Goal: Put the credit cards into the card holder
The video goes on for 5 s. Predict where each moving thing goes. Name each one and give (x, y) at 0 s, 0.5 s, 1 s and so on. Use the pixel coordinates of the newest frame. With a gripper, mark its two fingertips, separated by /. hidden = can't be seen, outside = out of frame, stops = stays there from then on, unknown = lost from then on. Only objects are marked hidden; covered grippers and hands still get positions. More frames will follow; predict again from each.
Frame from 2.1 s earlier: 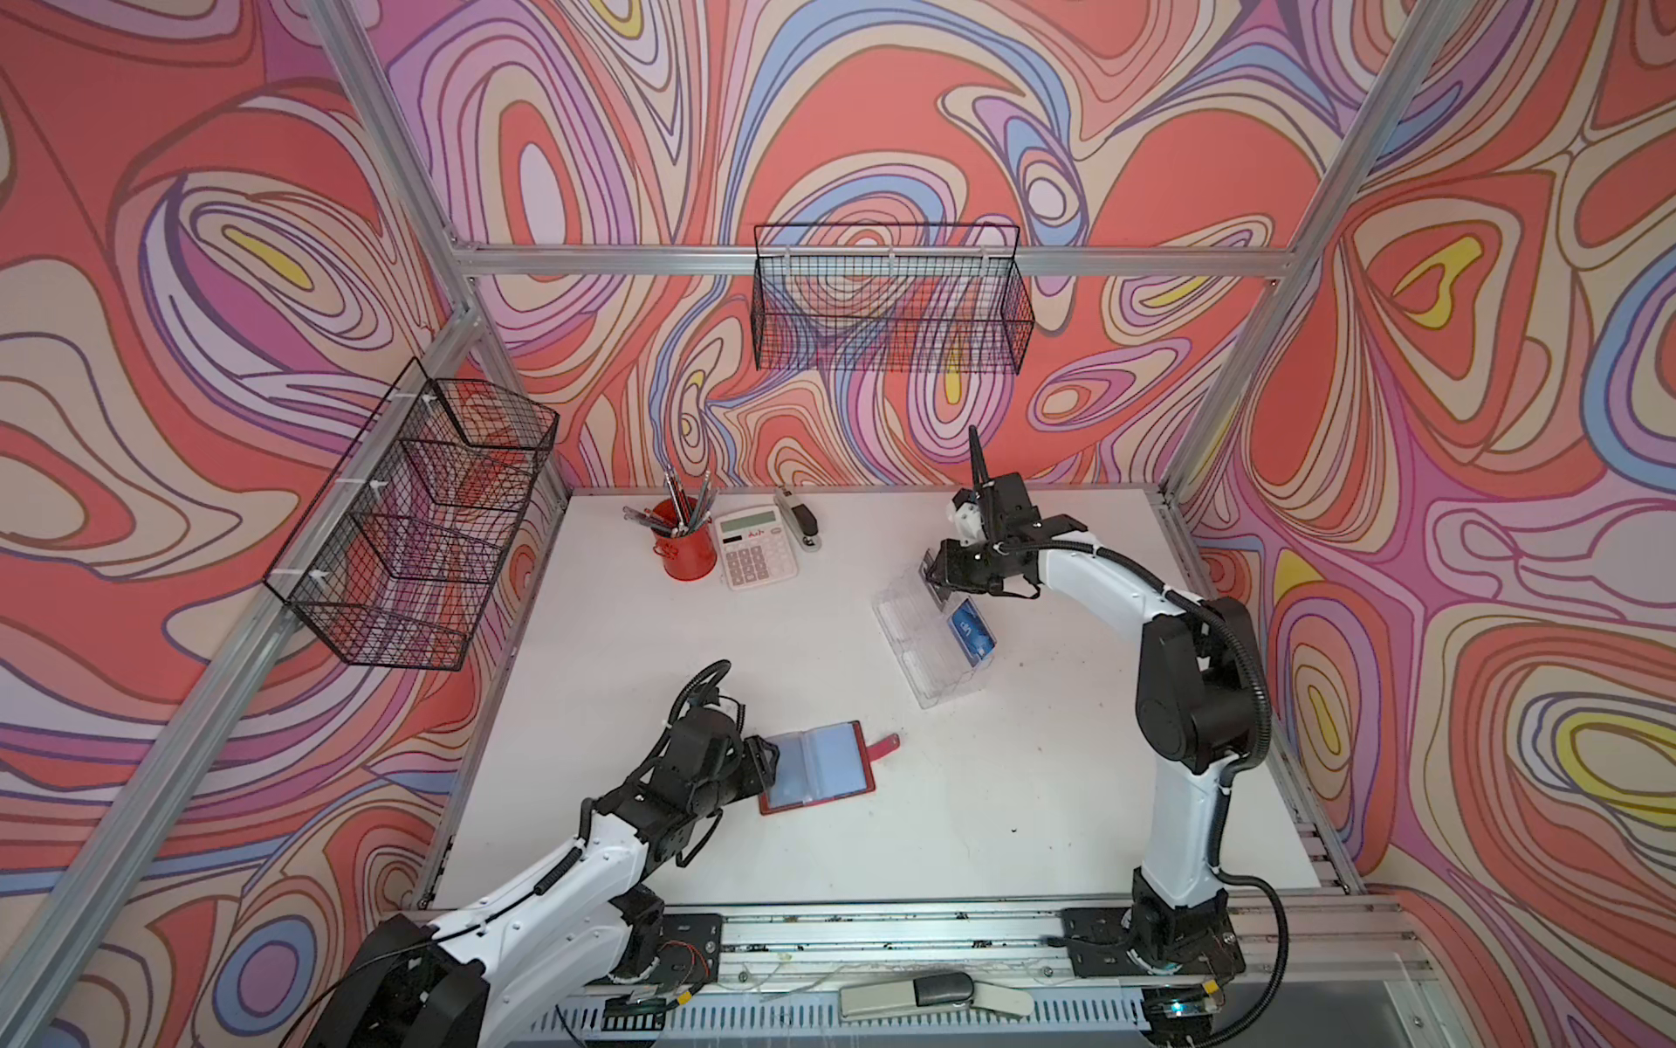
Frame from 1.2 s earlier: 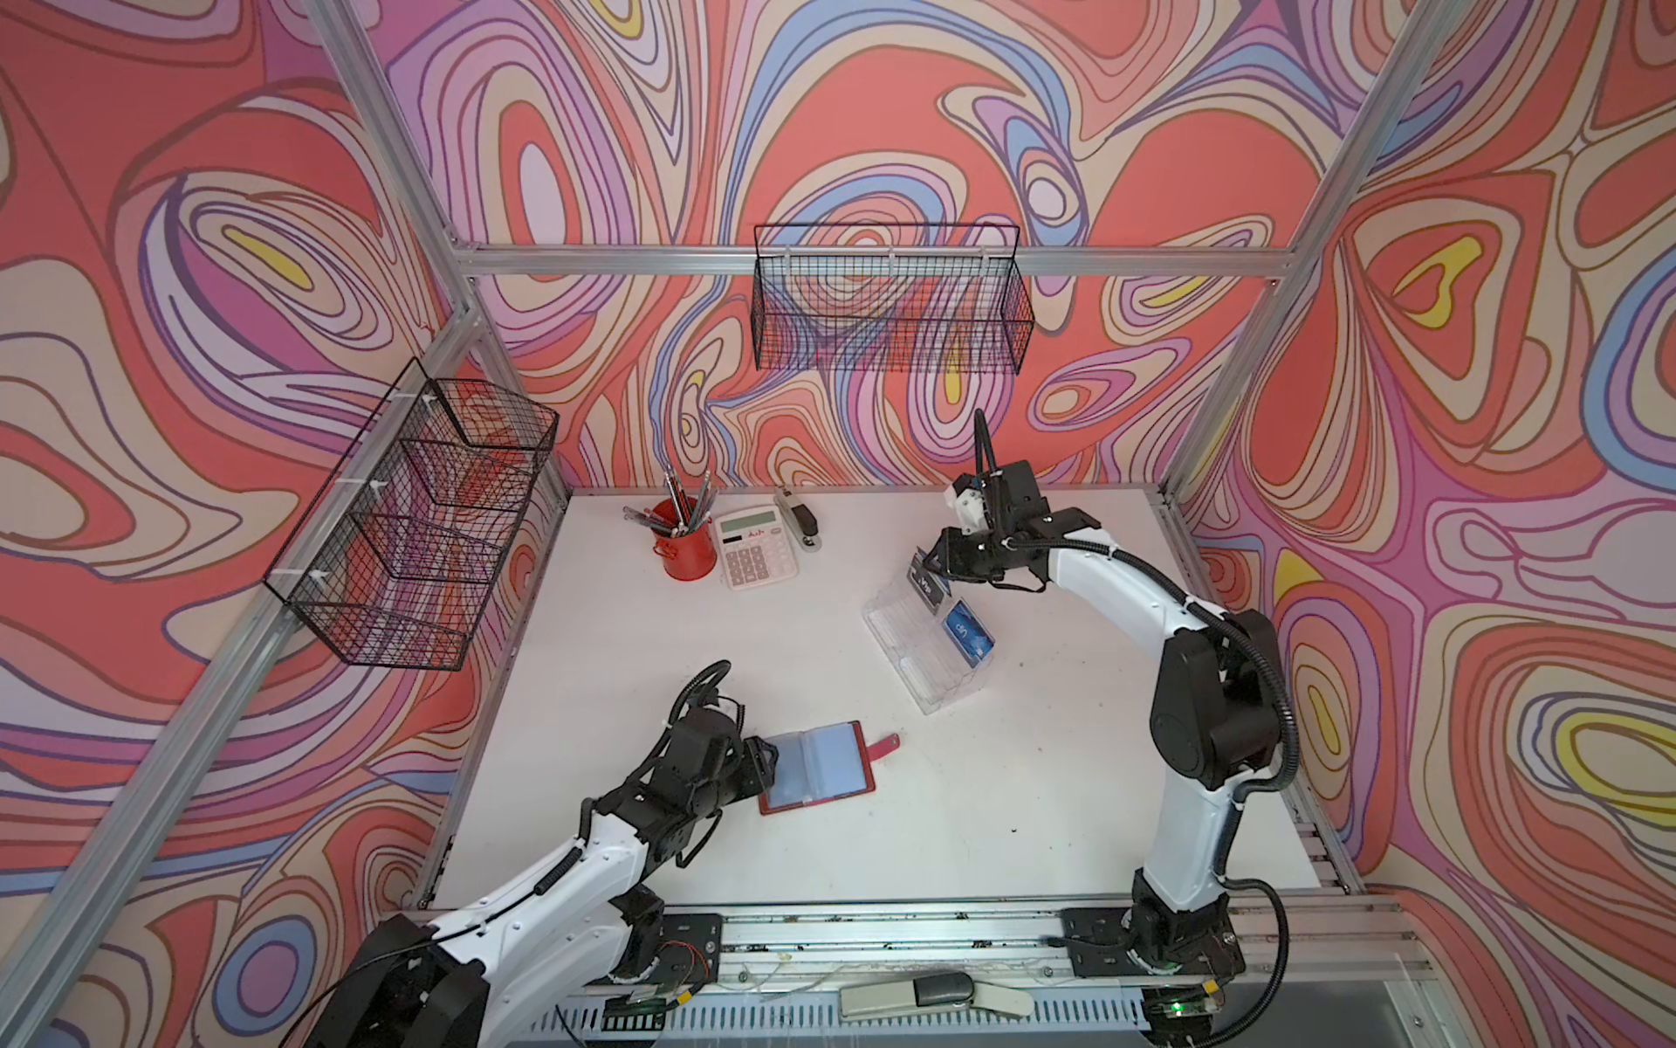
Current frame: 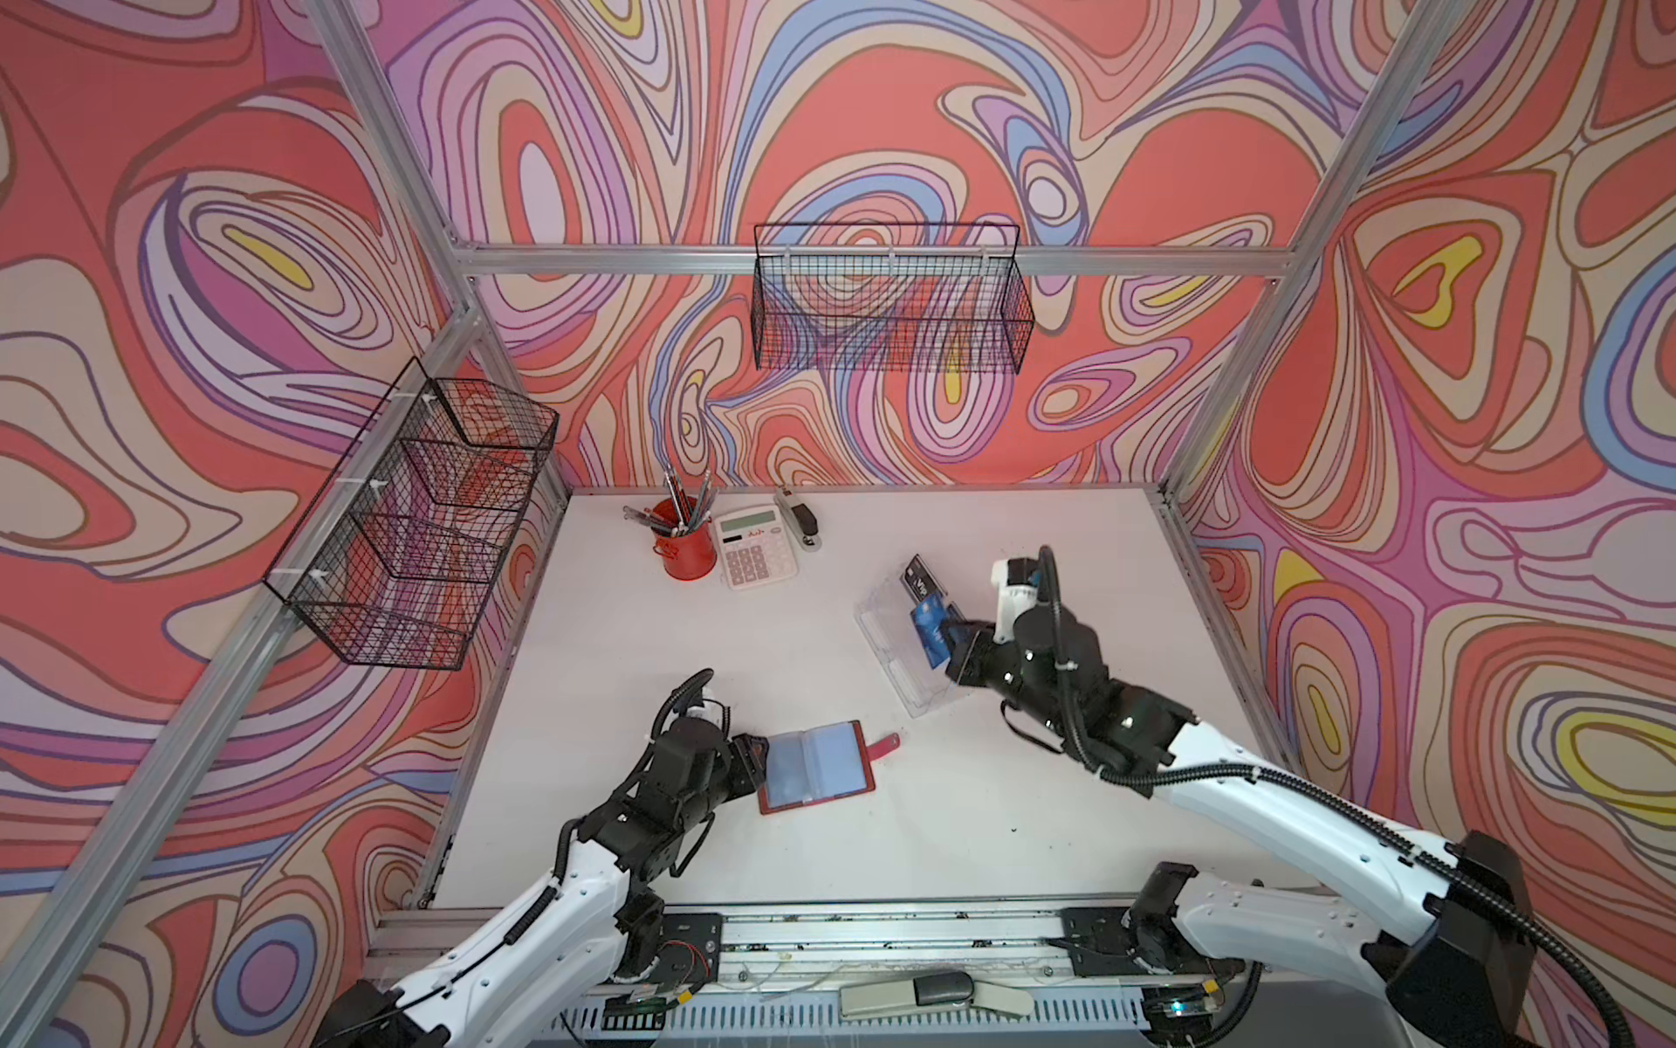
blue credit card: (930, 629) (834, 734) (815, 763) (819, 760) (811, 758) (808, 758) (801, 760) (800, 760) (794, 762) (796, 762) (779, 769)
robot's right gripper: (942, 623)/(942, 623) (840, 738)/(840, 738) (824, 764)/(824, 764) (831, 759)/(831, 759) (822, 757)/(822, 757) (818, 756)/(818, 756) (812, 760)/(812, 760) (810, 759)/(810, 759) (808, 762)/(818, 764) (817, 754)/(838, 757) (779, 759)/(793, 759)

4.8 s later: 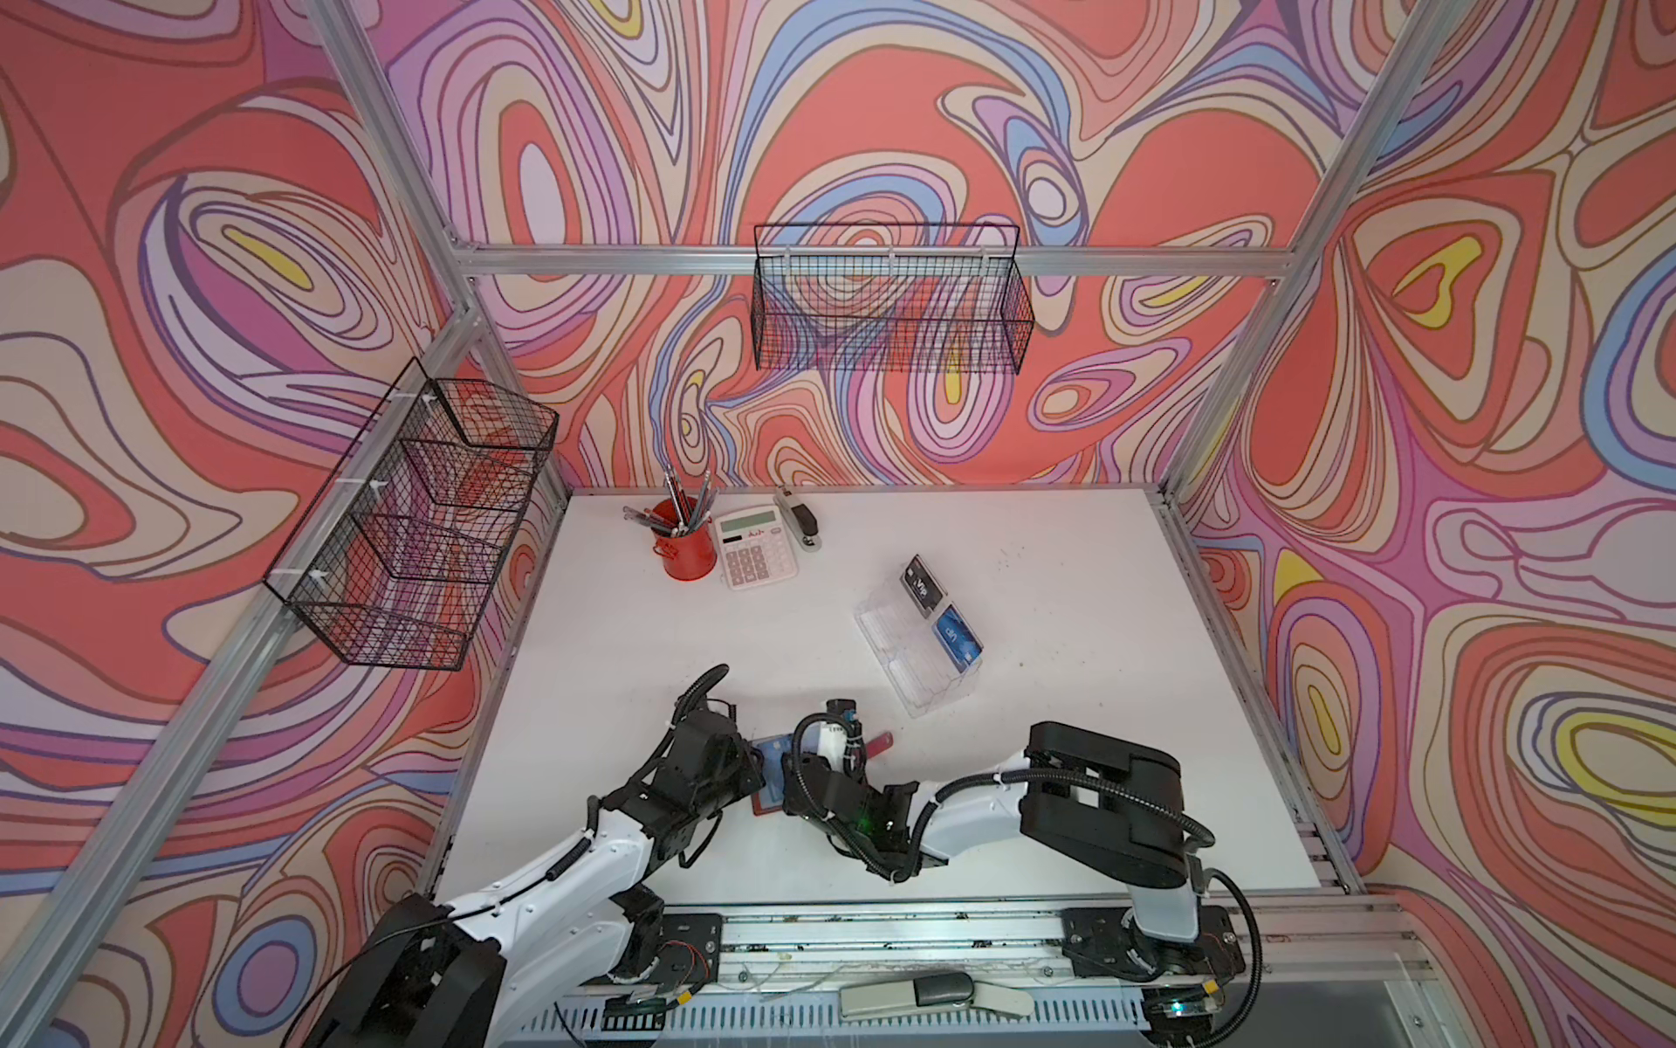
robot's right gripper: (783, 758)/(800, 758) (776, 761)/(789, 762) (808, 752)/(831, 753) (839, 756)/(864, 759) (822, 762)/(844, 763) (824, 757)/(846, 757) (821, 760)/(842, 761) (822, 760)/(843, 760) (825, 760)/(845, 760) (811, 762)/(831, 762) (784, 757)/(801, 758)

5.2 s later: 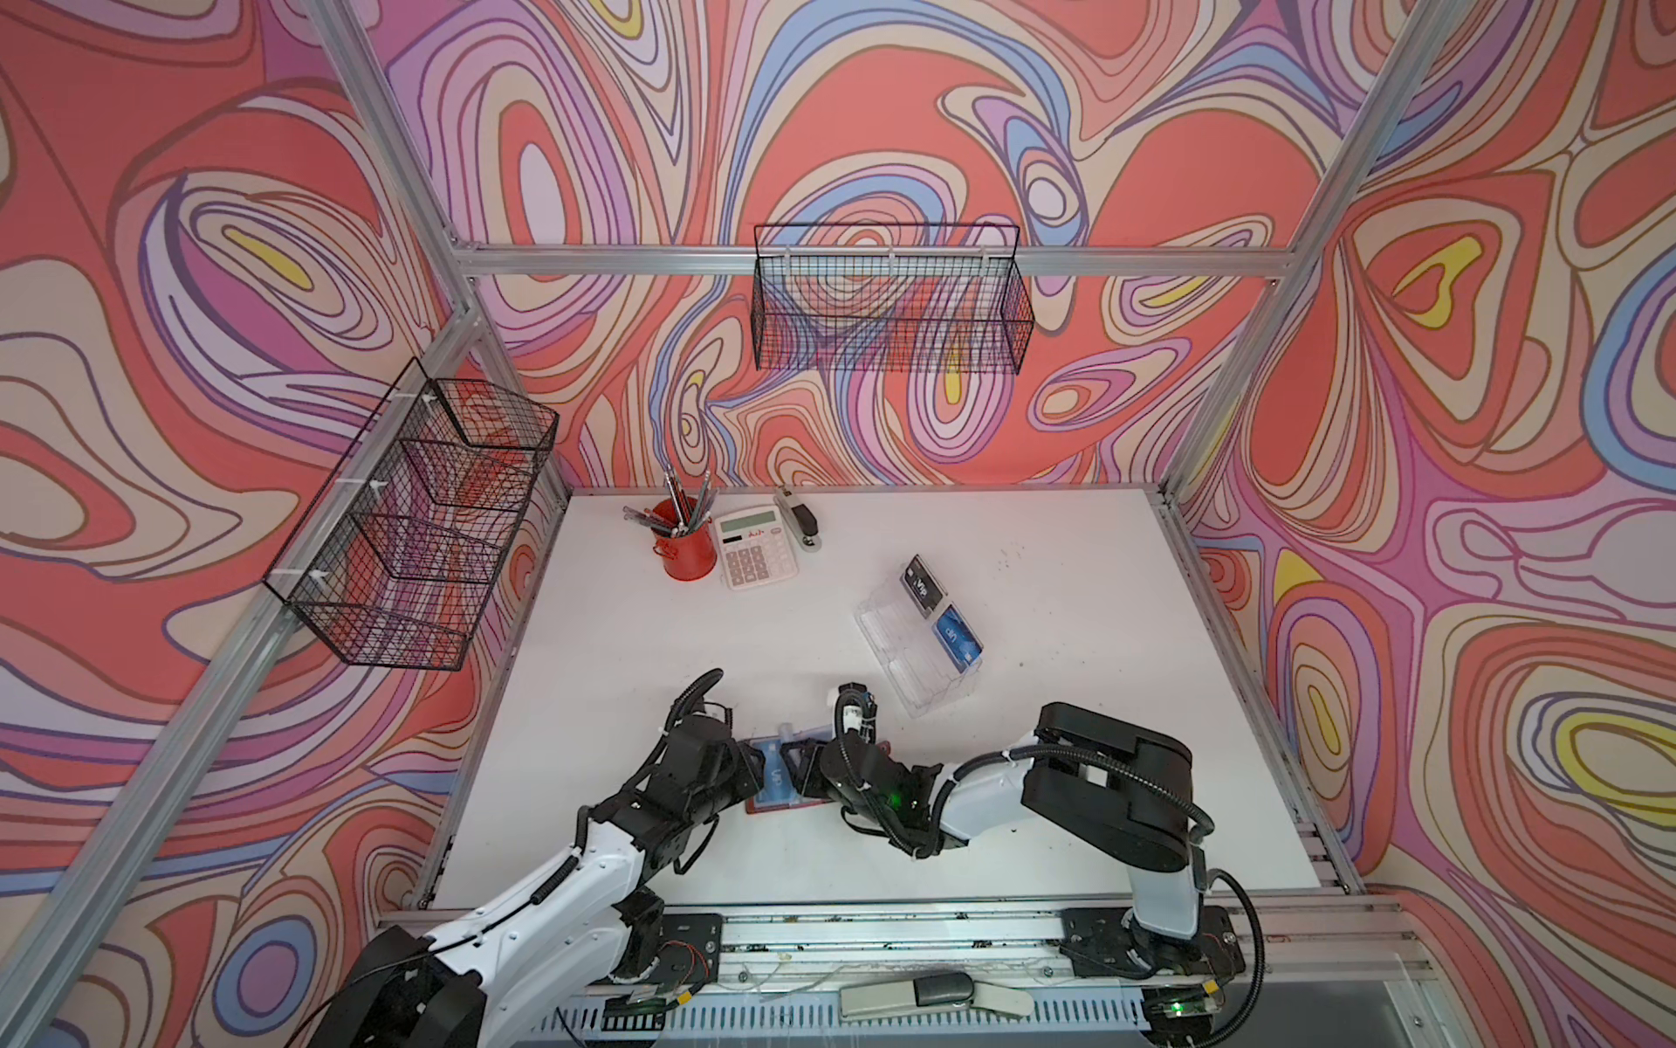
blue credit card: (770, 770) (767, 779) (759, 802) (752, 820) (749, 820) hidden hidden hidden hidden hidden hidden
red card holder with clear sleeves: (801, 770) (796, 776) (783, 789) (775, 802) (772, 802) (774, 800) (777, 799) (786, 781) (791, 752) (791, 735) (791, 734)
robot's left gripper: (745, 765)/(763, 756) (731, 753)/(749, 744) (738, 750)/(756, 742) (760, 753)/(775, 746) (752, 737)/(767, 731) (709, 752)/(730, 740) (708, 758)/(729, 746) (708, 758)/(729, 746) (707, 756)/(728, 744) (713, 758)/(734, 746) (722, 757)/(743, 746)
robot's right gripper: (783, 748)/(800, 750) (784, 751)/(798, 753) (773, 769)/(786, 770) (764, 775)/(779, 775) (758, 790)/(773, 789) (735, 811)/(757, 807) (763, 848)/(783, 836) (747, 851)/(767, 840) (771, 777)/(791, 772) (835, 614)/(879, 609) (972, 552)/(1034, 563)

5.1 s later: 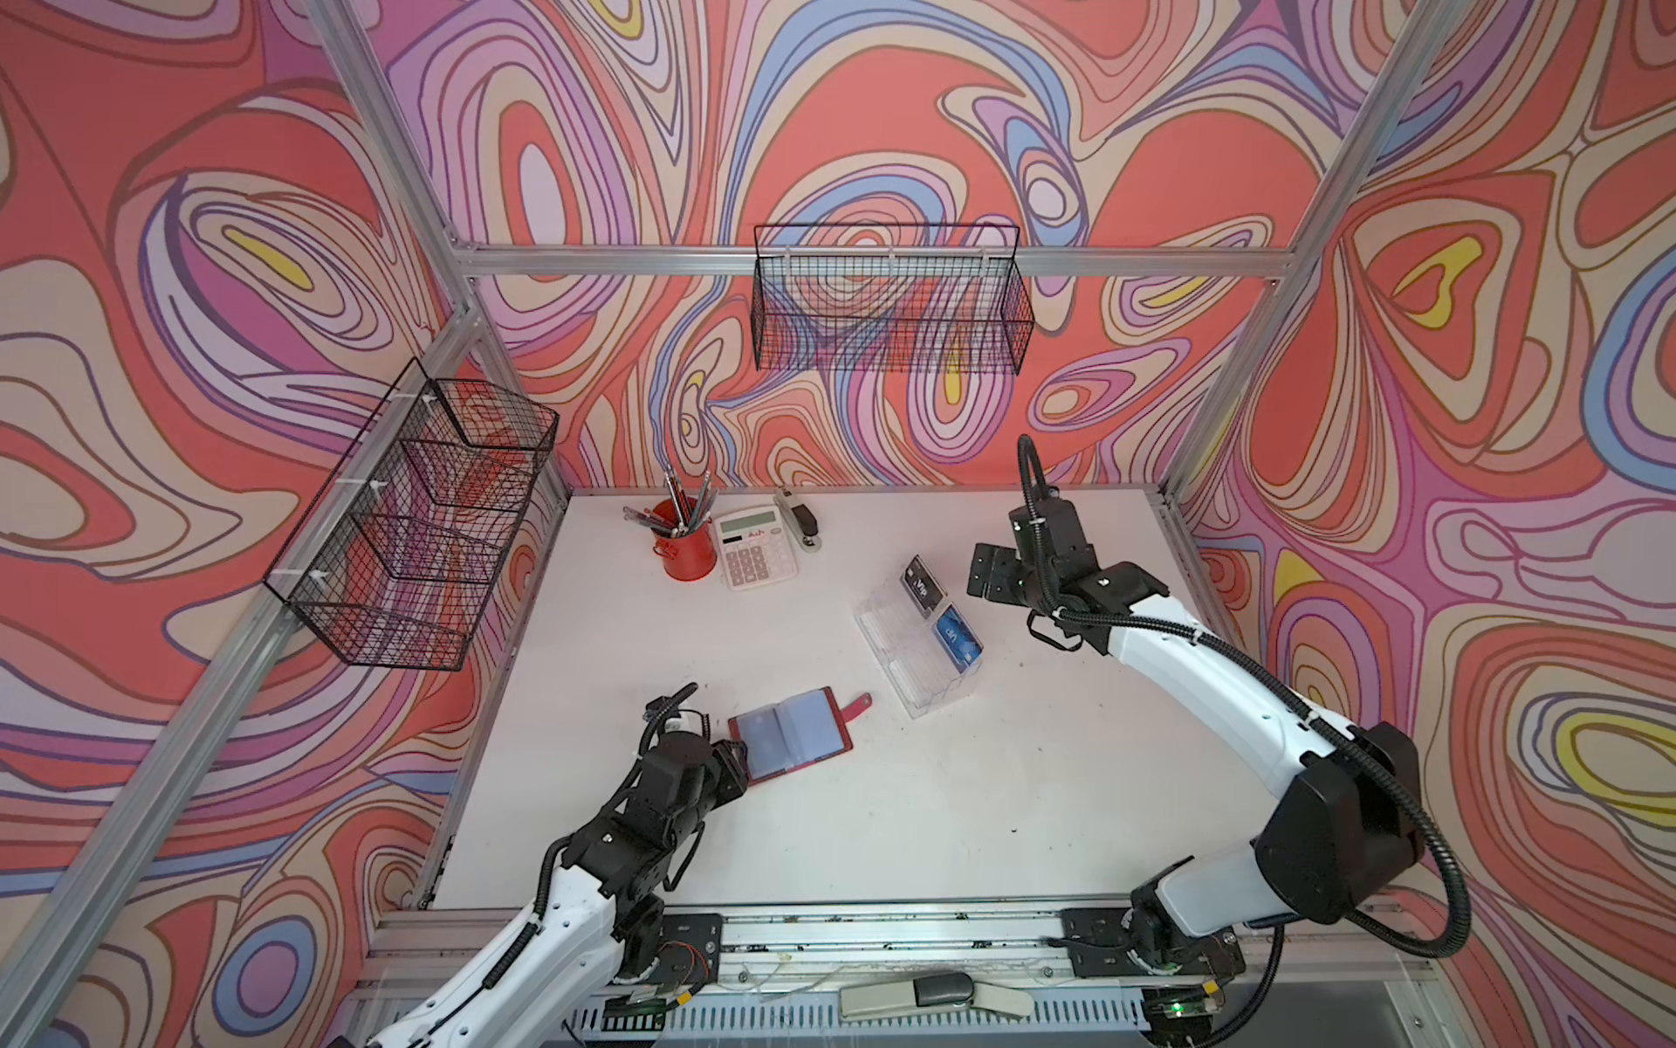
robot's right gripper: (973, 564)/(1035, 573) (937, 539)/(974, 544) (924, 575)/(955, 577) (920, 593)/(939, 595) (918, 591)/(933, 592) (908, 577)/(922, 577) (905, 590)/(917, 590) (895, 593)/(909, 593) (896, 586)/(905, 586) stops

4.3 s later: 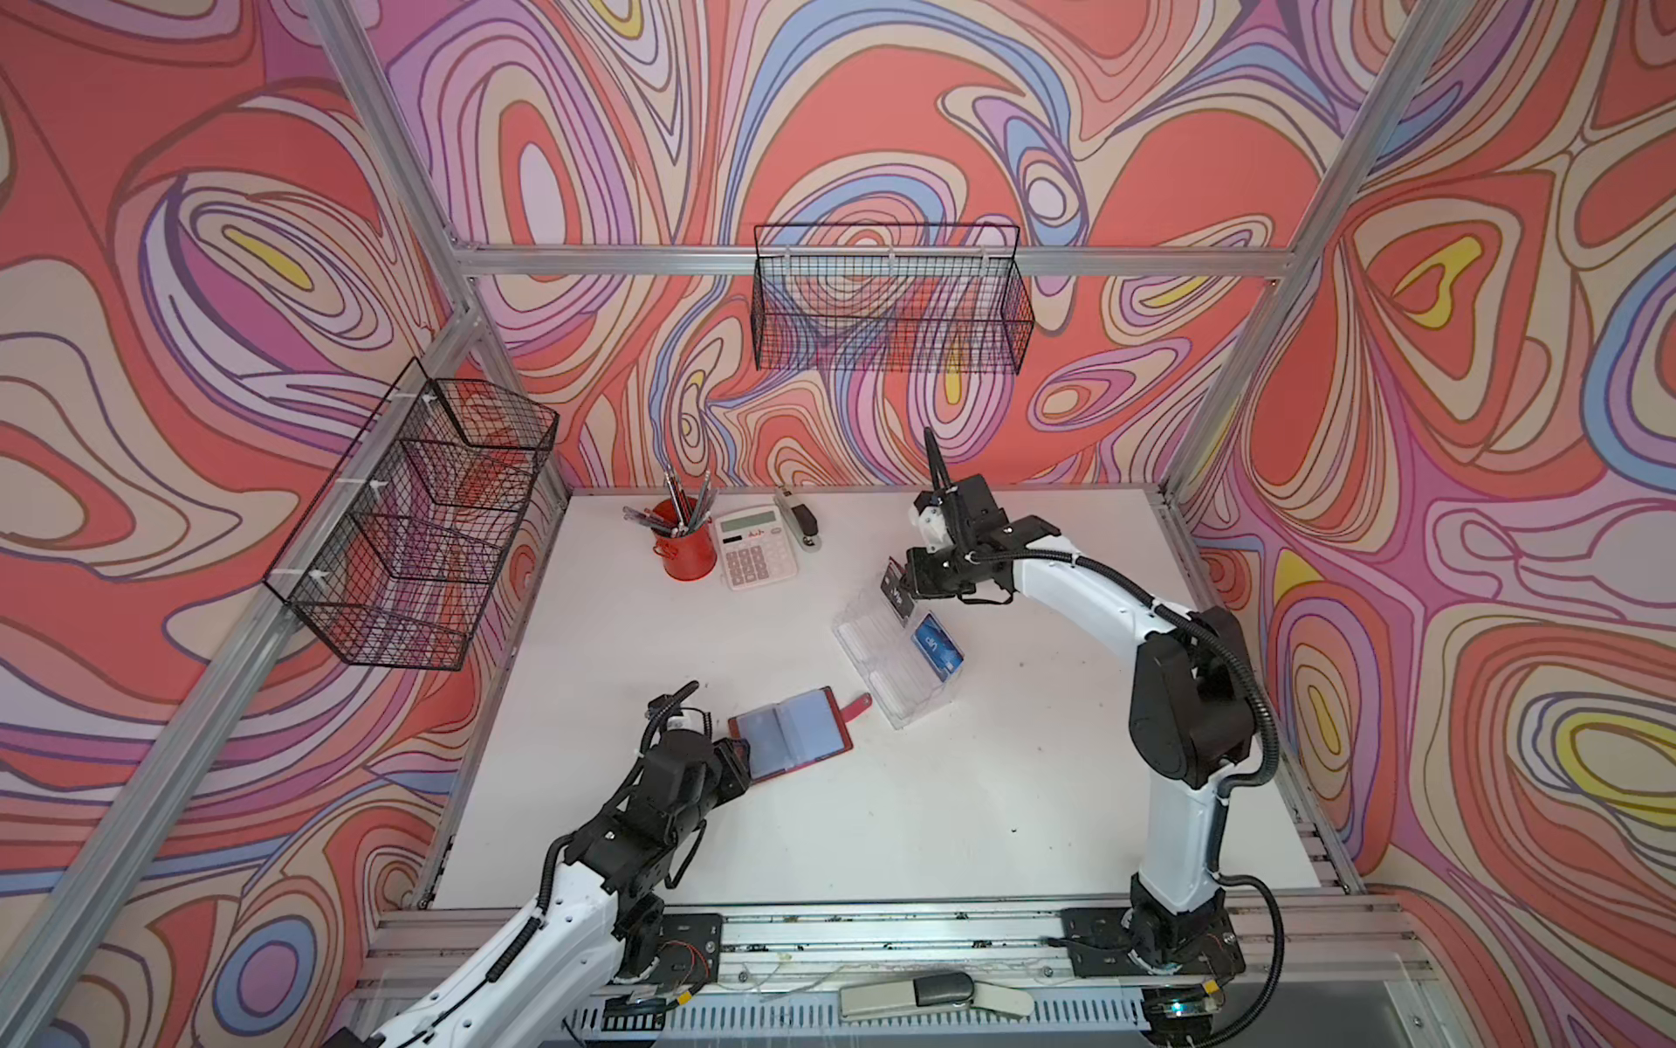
red credit card: hidden hidden hidden hidden hidden hidden (921, 576) (932, 564) (853, 664) (835, 720) (804, 726)
robot's right gripper: (901, 585)/(904, 585) (904, 584)/(906, 584) (916, 579)/(916, 579) (919, 576)/(919, 576) (914, 586)/(916, 586) (916, 585)/(920, 585) (922, 583)/(922, 583) (974, 534)/(974, 534) (863, 686)/(863, 686) (853, 729)/(853, 729) (823, 734)/(823, 734)

